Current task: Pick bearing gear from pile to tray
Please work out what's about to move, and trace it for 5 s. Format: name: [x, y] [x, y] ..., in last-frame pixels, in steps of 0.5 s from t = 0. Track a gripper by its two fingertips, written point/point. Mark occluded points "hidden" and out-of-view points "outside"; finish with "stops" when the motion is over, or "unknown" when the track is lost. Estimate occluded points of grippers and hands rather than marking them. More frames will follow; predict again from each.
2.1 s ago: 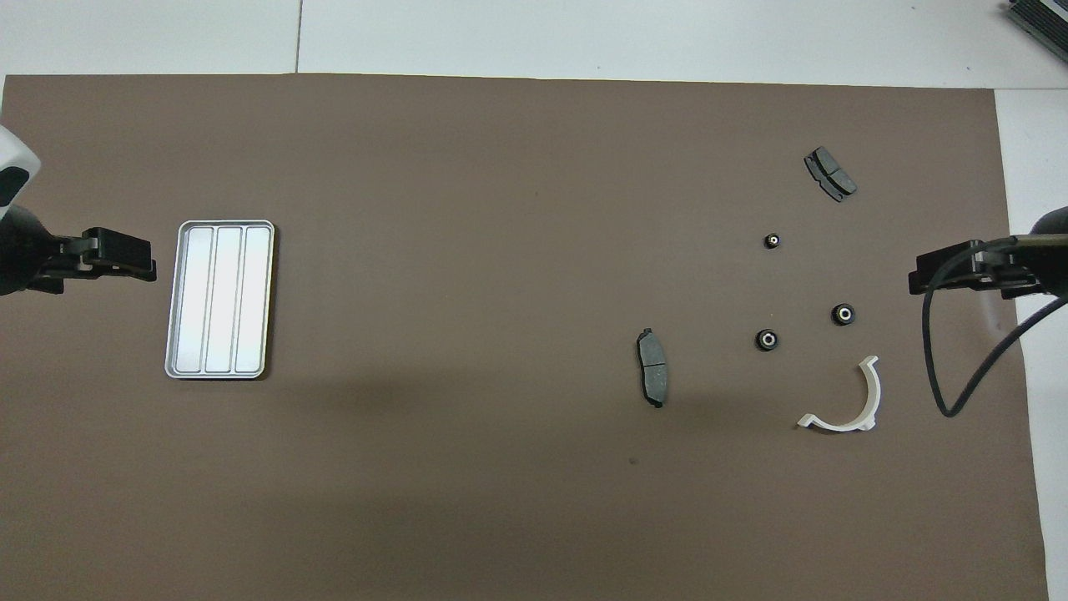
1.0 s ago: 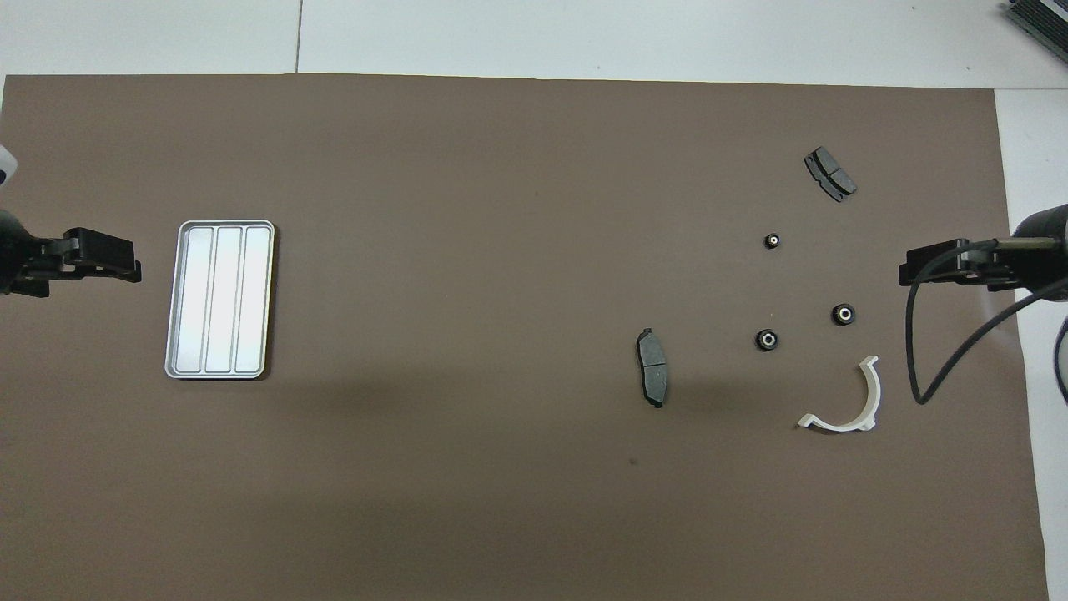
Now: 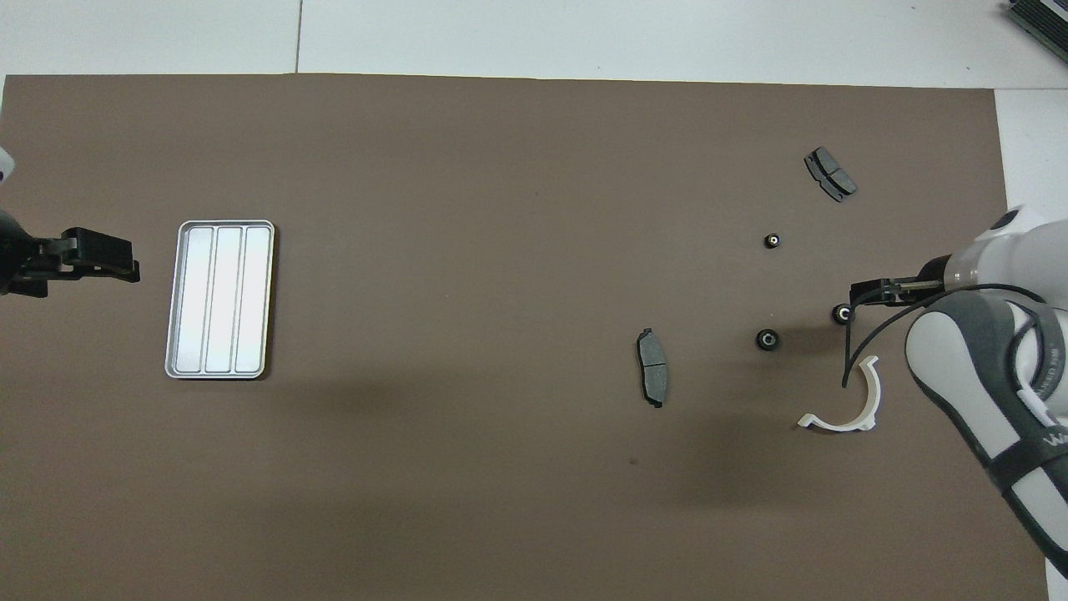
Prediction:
black bearing gear: [843, 314] [843, 314] [843, 314] [843, 314] [820, 299] [698, 303] [591, 331] hidden [512, 336] stops
robot's left gripper: [127, 270]/[39, 285] [127, 270]/[39, 285] [127, 270]/[39, 285] [127, 270]/[39, 285] [127, 270]/[39, 285] [127, 270]/[39, 285] [128, 270]/[40, 285] [136, 270]/[48, 284] [241, 246]/[155, 260] [383, 240]/[308, 259] [460, 251]/[392, 267]
robot's right gripper: [915, 296]/[853, 296] [882, 295]/[825, 297] [869, 304]/[822, 306] [845, 305]/[825, 306] [828, 290]/[807, 290] [707, 298]/[686, 294] [602, 319]/[581, 314] [528, 330]/[506, 324] [576, 317]/[520, 297] [696, 306]/[638, 291] [789, 326]/[730, 322]

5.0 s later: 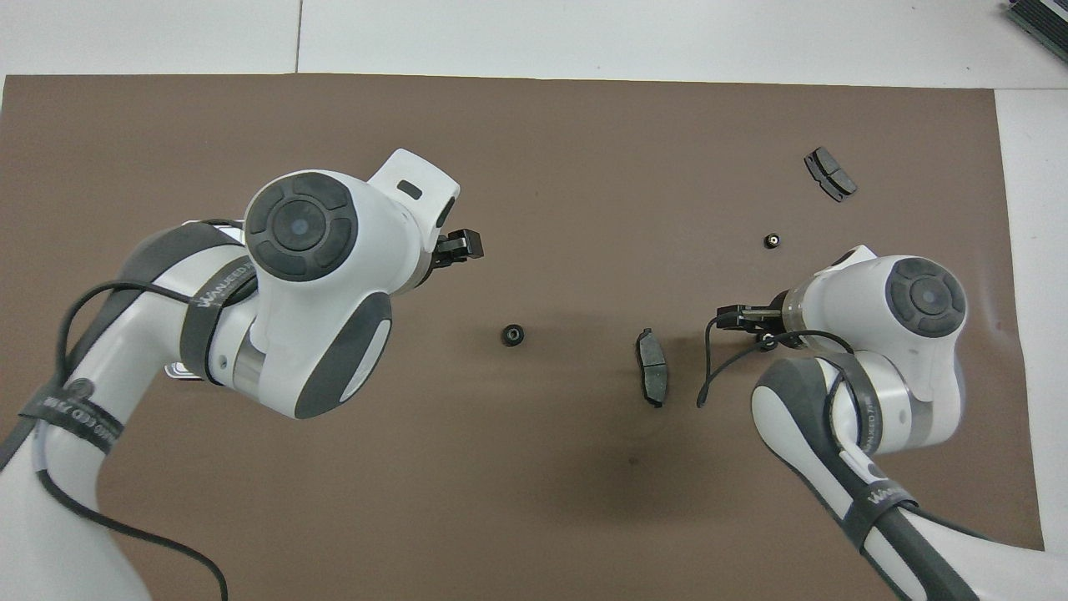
black bearing gear: [512, 336] [512, 336] [512, 336] hidden hidden hidden hidden hidden [323, 243] [268, 279] [255, 302]
black bearing gear: [766, 339] [766, 339] [766, 339] [766, 339] [766, 324] [776, 301] [751, 295] [684, 306] [567, 329] hidden [539, 334]
robot's left gripper: [458, 250]/[390, 266] [503, 269]/[441, 280] [527, 301]/[469, 309] [538, 318]/[482, 323] [533, 322]/[491, 325] [524, 324]/[498, 325] [521, 324]/[500, 325] [467, 261]/[445, 265] [328, 230]/[304, 233] [279, 270]/[256, 270] [266, 293]/[243, 293]
robot's right gripper: [787, 326]/[728, 321] [797, 335]/[739, 332] [786, 333]/[744, 330] [773, 333]/[753, 332] [777, 315]/[756, 314] [789, 292]/[767, 290] [796, 280]/[774, 279] [691, 300]/[669, 296] [581, 321]/[559, 316] [555, 331]/[528, 324] [619, 287]/[561, 268]

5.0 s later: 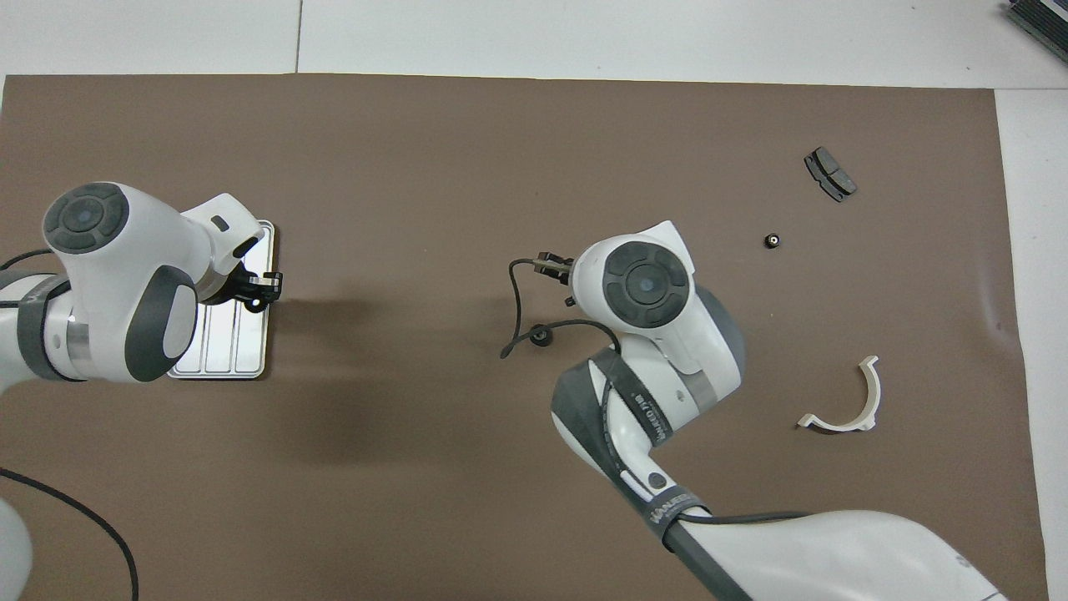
black bearing gear: [255, 302] [232, 307] stops
small black bearing gear: [771, 240] hidden [771, 240] hidden hidden hidden hidden hidden [773, 234] [762, 236] [701, 253]
robot's left gripper: [267, 293]/[245, 293] [249, 296]/[209, 294] [284, 285]/[223, 284] [404, 275]/[345, 285] [480, 297]/[424, 307] [518, 298]/[461, 305] [552, 312]/[496, 314] [560, 323]/[517, 322] [561, 332]/[526, 331] [554, 333]/[529, 332] [551, 333]/[530, 332]
robot's right gripper: [615, 289]/[557, 270] [734, 247]/[673, 235] [800, 238]/[740, 231] [792, 233]/[735, 226] [791, 232]/[746, 226] [773, 232]/[759, 229] [772, 224]/[760, 222] [781, 215]/[768, 214] [789, 222]/[775, 220] [775, 225]/[761, 223] [716, 239]/[702, 236]

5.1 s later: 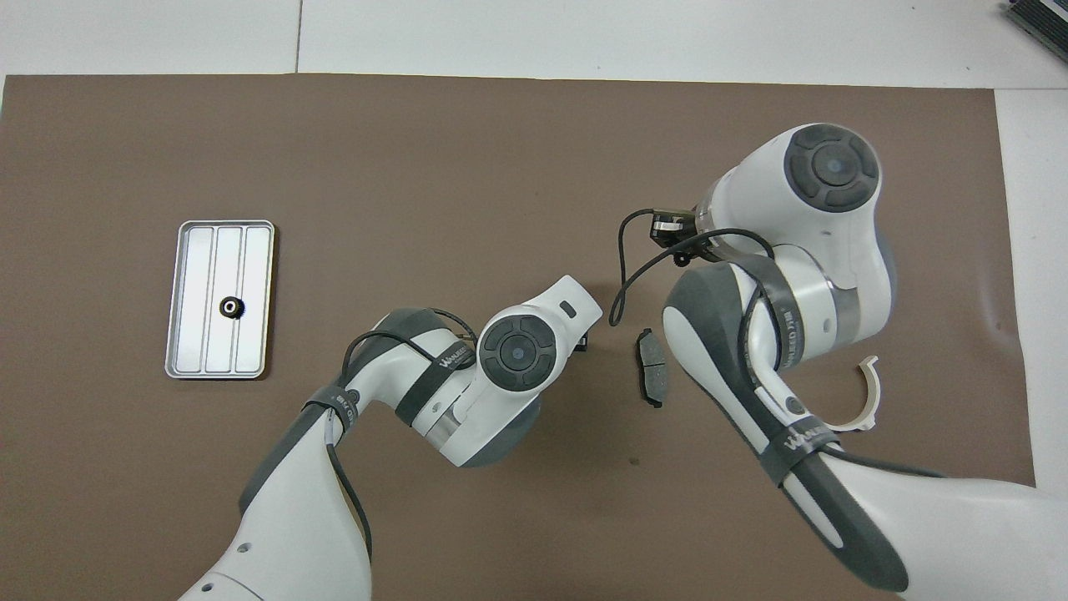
black bearing gear: hidden hidden [395, 240] [316, 245] [220, 280] [194, 322] [195, 336] hidden hidden [195, 336] [195, 336]
small black bearing gear: [681, 259] [639, 280] [605, 302] hidden [549, 356] [549, 356] [549, 356] [549, 356] [549, 356] [549, 356] hidden
robot's left gripper: [551, 333]/[530, 332] [535, 314]/[514, 314] [450, 250]/[428, 253] [313, 243]/[290, 241] [216, 275]/[195, 268] [196, 330]/[176, 322] [213, 321]/[168, 305] [370, 264]/[311, 268] [525, 292]/[471, 296] [565, 325]/[523, 324] [569, 351]/[537, 349]
robot's right gripper: [691, 249]/[676, 247] [639, 276]/[625, 273] [625, 283]/[611, 281] [571, 333]/[557, 332] [574, 338]/[540, 337] [657, 294]/[595, 283] [791, 273]/[724, 259] [955, 247]/[881, 231] [1025, 249]/[938, 232] [1005, 269]/[917, 257] [984, 270]/[896, 262]

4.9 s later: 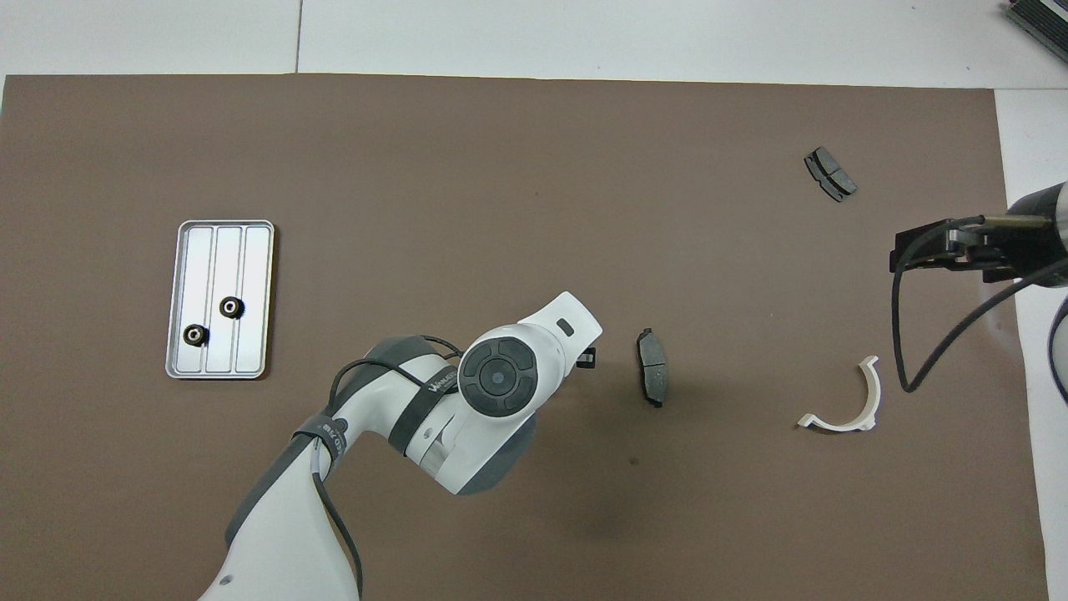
small black bearing gear: hidden hidden hidden hidden hidden [379, 239] [240, 259] [213, 274] [234, 260] [247, 250] [247, 249]
robot's left gripper: [568, 347]/[535, 345] [567, 360]/[539, 358] [564, 362]/[544, 361] [560, 362]/[547, 361] [546, 328]/[532, 328] [408, 237]/[394, 240] [234, 256]/[220, 256] [212, 276]/[198, 276] [235, 260]/[221, 260] [248, 260]/[229, 261] [253, 260]/[217, 260]

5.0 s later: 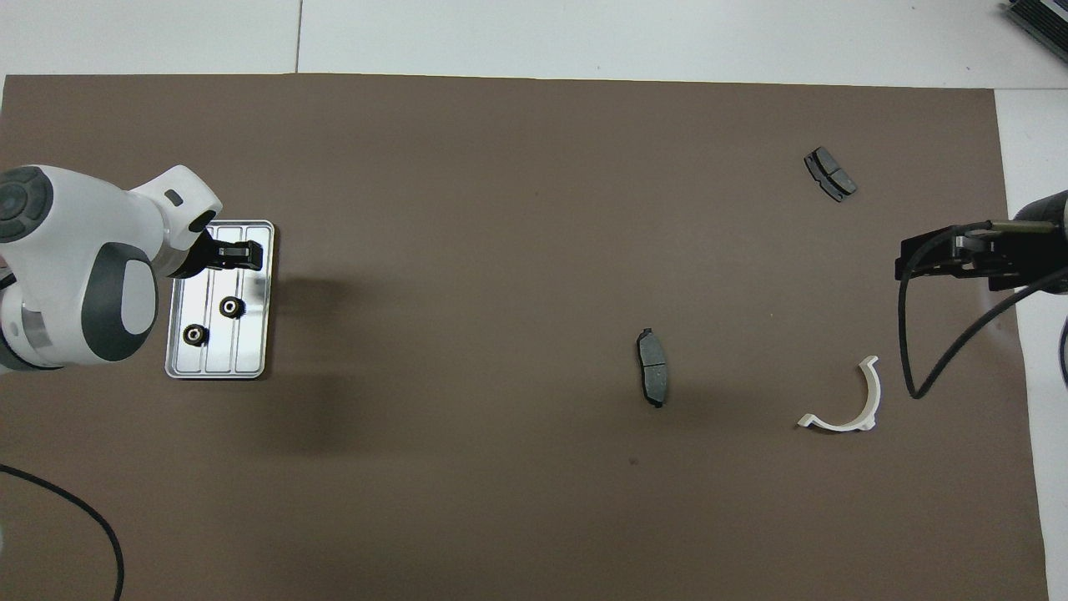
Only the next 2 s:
robot's left gripper: [253, 260]/[218, 260] [268, 252]/[201, 254] [253, 262]/[177, 270] [198, 273]/[109, 283] [187, 268]/[94, 277]

